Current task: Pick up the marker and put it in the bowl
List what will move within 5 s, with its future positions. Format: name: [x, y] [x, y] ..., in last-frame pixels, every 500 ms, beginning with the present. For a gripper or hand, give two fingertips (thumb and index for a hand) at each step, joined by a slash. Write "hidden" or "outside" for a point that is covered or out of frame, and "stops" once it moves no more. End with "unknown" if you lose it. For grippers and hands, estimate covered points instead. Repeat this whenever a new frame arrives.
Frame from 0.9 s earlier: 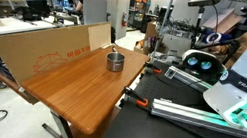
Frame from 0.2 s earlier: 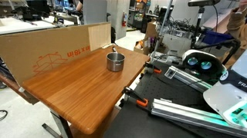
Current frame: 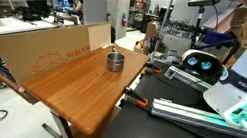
black and white marker: [115, 51] [115, 51] [115, 51] [115, 51] [115, 51] [115, 51] [115, 51] [115, 51] [115, 51] [115, 50] [114, 45]
white VR controller: hidden hidden [217, 3] [204, 11] [193, 20] [187, 25] [183, 28] [184, 27] [185, 27] [187, 25] [197, 16]
human hand: outside [233, 1]/[230, 3] [217, 5]/[213, 8] [203, 13]/[199, 16] [191, 21]/[186, 25] [187, 26]/[181, 29] [184, 29]/[178, 33] [185, 28]/[179, 32] [186, 27]/[179, 31] [187, 25]/[181, 29] [196, 18]/[190, 21]
gripper: outside outside [160, 3]/outside [145, 18]/[133, 15] [132, 30]/[120, 27] [125, 43]/[113, 41] [122, 46]/[111, 45] [122, 49]/[111, 48] [118, 48]/[112, 48] [115, 47]/[113, 47] [113, 43]/[111, 42]

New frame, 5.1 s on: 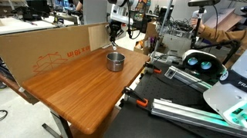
black and white marker: [113, 44] [110, 37] [108, 37] [105, 39] [105, 42] [111, 49] [116, 54] [116, 55] stops
white VR controller: [198, 15] [214, 7] [232, 4] [234, 9] [233, 14] [231, 17] [230, 17] [231, 10] [233, 5] hidden hidden
human hand: [197, 17]/[191, 20] [213, 8]/[206, 13] [225, 6]/[218, 11] [227, 9]/[220, 15] [226, 13]/[218, 18] [224, 16]/[216, 21] [223, 16]/[215, 22] [225, 10]/[218, 16] [227, 5]/[220, 11] outside outside
gripper: [113, 41]/[111, 41] [109, 32]/[106, 32] [106, 31]/[103, 30] [100, 29]/[97, 29] [98, 31]/[95, 31] [106, 39]/[104, 39] [113, 45]/[110, 46] [118, 44]/[109, 46] [118, 42]/[107, 42] [119, 38]/[106, 37] [119, 38]/[108, 37]

